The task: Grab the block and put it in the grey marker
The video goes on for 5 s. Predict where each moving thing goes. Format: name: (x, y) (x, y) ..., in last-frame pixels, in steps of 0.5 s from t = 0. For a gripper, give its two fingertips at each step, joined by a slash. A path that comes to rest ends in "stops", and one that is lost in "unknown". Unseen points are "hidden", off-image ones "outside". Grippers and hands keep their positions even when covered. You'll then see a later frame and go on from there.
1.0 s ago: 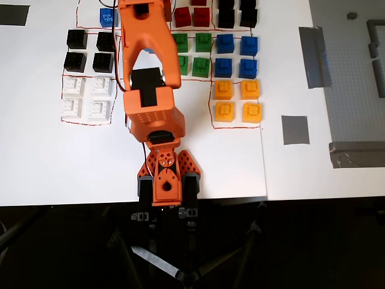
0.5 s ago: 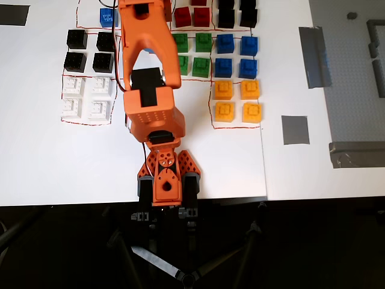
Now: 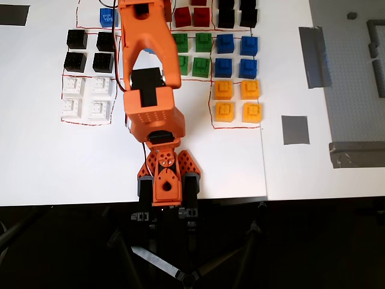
red block: hidden hidden hidden (157, 44) hidden hidden hidden hidden hidden hidden (291, 104)
orange and blue gripper: (150, 46)/(158, 45) (150, 46)/(158, 45) (141, 49)/(155, 44) (132, 52)/(153, 44) (136, 50)/(159, 43) (145, 46)/(168, 42) (147, 46)/(166, 42) (148, 41)/(165, 39) (147, 25)/(164, 23) (208, 43)/(224, 50) (266, 80)/(277, 94)

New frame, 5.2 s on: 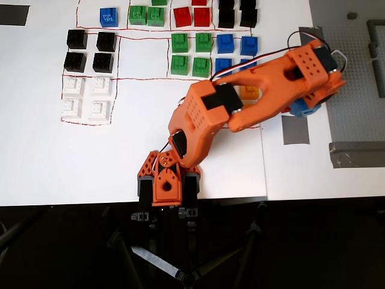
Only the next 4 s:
red block: (291, 104) (303, 125) hidden hidden (294, 126) stops
orange and blue gripper: (288, 96)/(296, 112) (303, 117)/(307, 134) (295, 117)/(299, 136) (297, 108)/(303, 128) (286, 91)/(296, 112) (215, 60)/(235, 72) (170, 49)/(191, 52) (151, 50)/(170, 50) (147, 48)/(167, 47)

